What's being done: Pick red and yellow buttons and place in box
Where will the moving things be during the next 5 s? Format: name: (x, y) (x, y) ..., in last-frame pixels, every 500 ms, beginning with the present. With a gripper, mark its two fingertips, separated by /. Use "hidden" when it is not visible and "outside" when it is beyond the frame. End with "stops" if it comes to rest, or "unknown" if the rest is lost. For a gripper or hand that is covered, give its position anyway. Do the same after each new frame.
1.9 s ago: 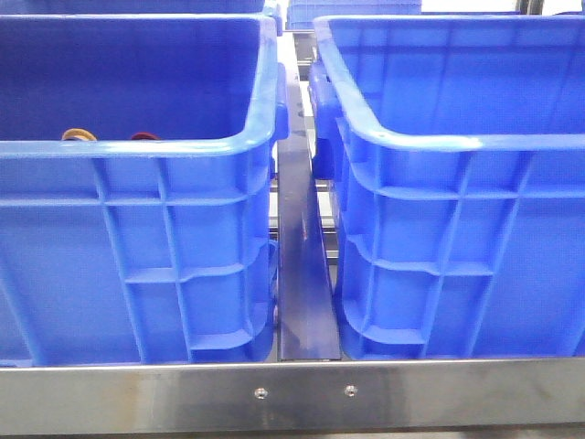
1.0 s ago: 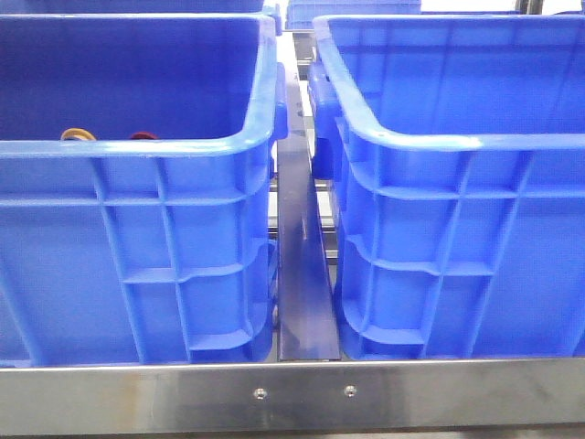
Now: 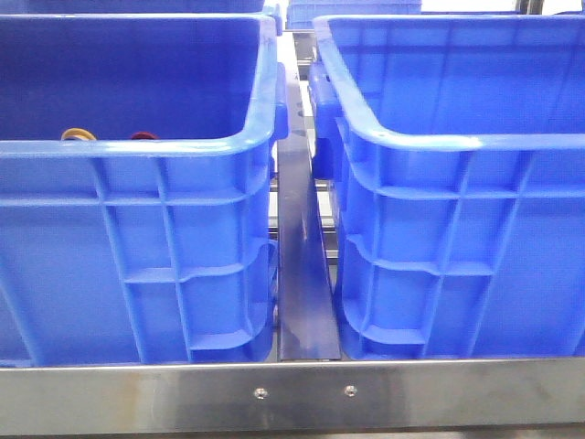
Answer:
yellow push button: (56, 162) (56, 162) (56, 162) (56, 162) (52, 143) (71, 79) (165, 42) (250, 41) (257, 41) stops
left gripper: outside (0, 53)/(16, 47) (0, 146)/(79, 143) (13, 180)/(84, 177) (22, 157)/(69, 149) (46, 92)/(87, 78) (141, 54)/(184, 38) (225, 53)/(268, 38) (230, 53)/(273, 38) stops

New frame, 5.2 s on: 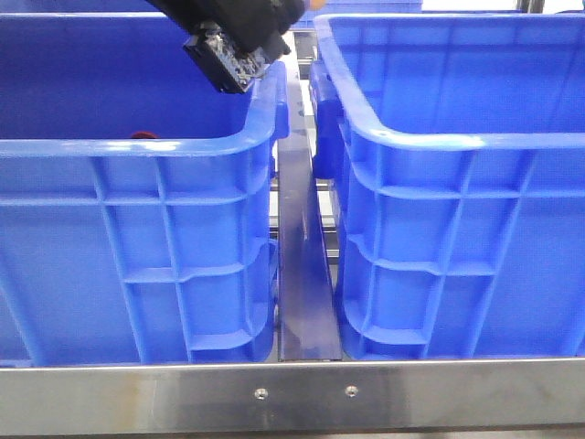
yellow push button: (257, 41) (257, 41) (257, 41) (258, 40) (257, 37) (339, 32) (421, 28) (473, 54) (480, 124) (482, 142) (482, 142)
left gripper: (230, 53)/(273, 38) (230, 53)/(273, 38) (231, 53)/(274, 38) (231, 52)/(274, 37) (231, 49)/(274, 35) (223, 49)/(276, 37) (214, 49)/(277, 40) stops
right gripper: outside outside (332, 12)/(334, 0) (303, 30)/(305, 0) (300, 22)/(302, 0) (362, 14)/(376, 0) (425, 5)/(451, 0) (464, 29)/(498, 30) (466, 102)/(504, 104) (462, 125)/(508, 127) (457, 101)/(510, 103)

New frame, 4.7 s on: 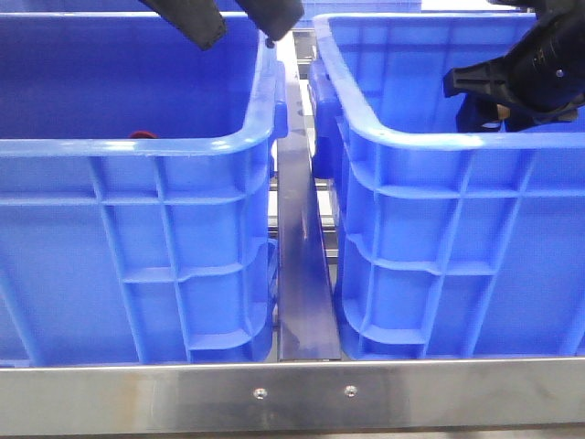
red push button: (126, 165) (126, 165) (126, 165) (126, 165) (126, 165) hidden hidden (129, 165) (141, 119) (191, 49) (248, 23)
left gripper: (211, 47)/(281, 38) (211, 47)/(281, 38) (150, 49)/(227, 42) (88, 52)/(174, 46) (42, 64)/(134, 59) (58, 112)/(143, 108) (74, 161)/(153, 158) (95, 179)/(146, 175) (115, 131)/(152, 125) (165, 60)/(204, 50) (224, 33)/(263, 21)
right gripper: (459, 127)/(510, 129) (455, 83)/(510, 85) outside outside outside outside outside outside outside outside outside

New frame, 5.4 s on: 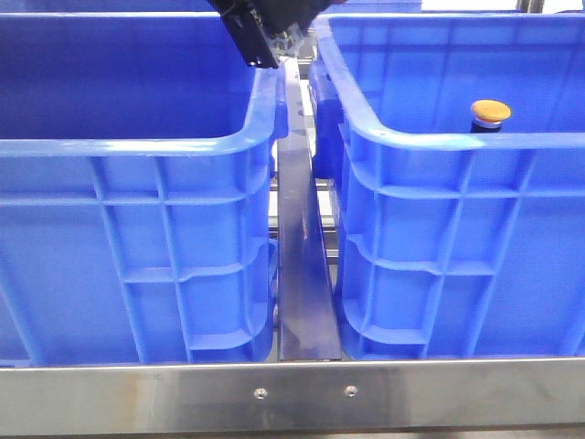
red push button: (288, 23) (290, 23) (338, 23) (417, 23) (497, 23) (561, 56) (560, 119) (557, 139) stops
left gripper: (264, 34)/(303, 20) (266, 34)/(305, 20) (262, 32)/(308, 19) (253, 28)/(313, 18) (245, 25)/(317, 17) (243, 22)/(320, 14) (243, 22)/(321, 14) (243, 22)/(321, 14) (243, 22)/(321, 14) (236, 16)/(313, 6) outside
right gripper: outside (362, 16)/(364, 0) (396, 13)/(403, 0) (452, 8)/(469, 0) (508, 2)/(535, 0) (554, 26)/(579, 32) (545, 90)/(581, 95) (539, 117)/(580, 120) (527, 127)/(583, 129) (559, 80)/(583, 83) outside

